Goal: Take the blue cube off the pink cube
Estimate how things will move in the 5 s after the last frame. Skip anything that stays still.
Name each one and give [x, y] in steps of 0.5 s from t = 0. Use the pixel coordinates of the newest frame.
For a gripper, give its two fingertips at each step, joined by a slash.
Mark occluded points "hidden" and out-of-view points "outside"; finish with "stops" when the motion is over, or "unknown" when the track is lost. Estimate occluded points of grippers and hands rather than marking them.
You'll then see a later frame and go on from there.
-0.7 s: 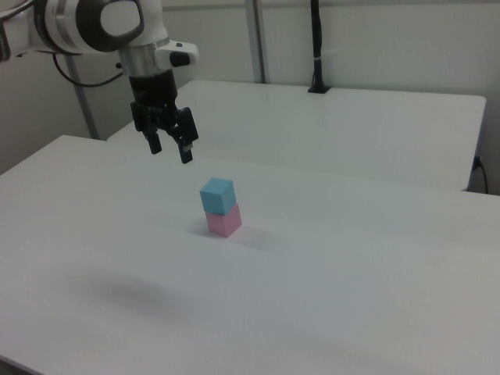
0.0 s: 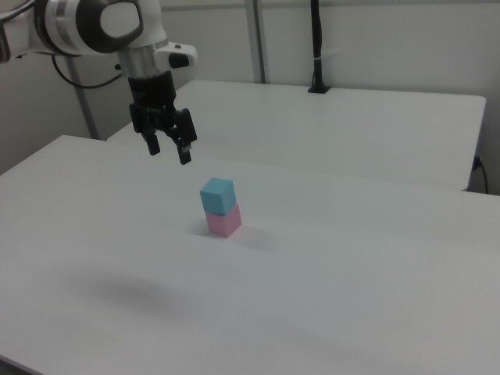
blue cube: [218, 196] [218, 196] [218, 196] [218, 196] [218, 196] [218, 196] [218, 196] [223, 192] [228, 188] [237, 193] [264, 236]
gripper: [185, 162]/[157, 154] [180, 165]/[151, 159] [200, 159]/[172, 152] [223, 169]/[196, 162] [223, 185]/[196, 179] [225, 192]/[200, 188] [226, 179]/[198, 175] [229, 180]/[201, 176] [228, 199]/[209, 196] [255, 192]/[235, 190] [309, 266]/[286, 264]

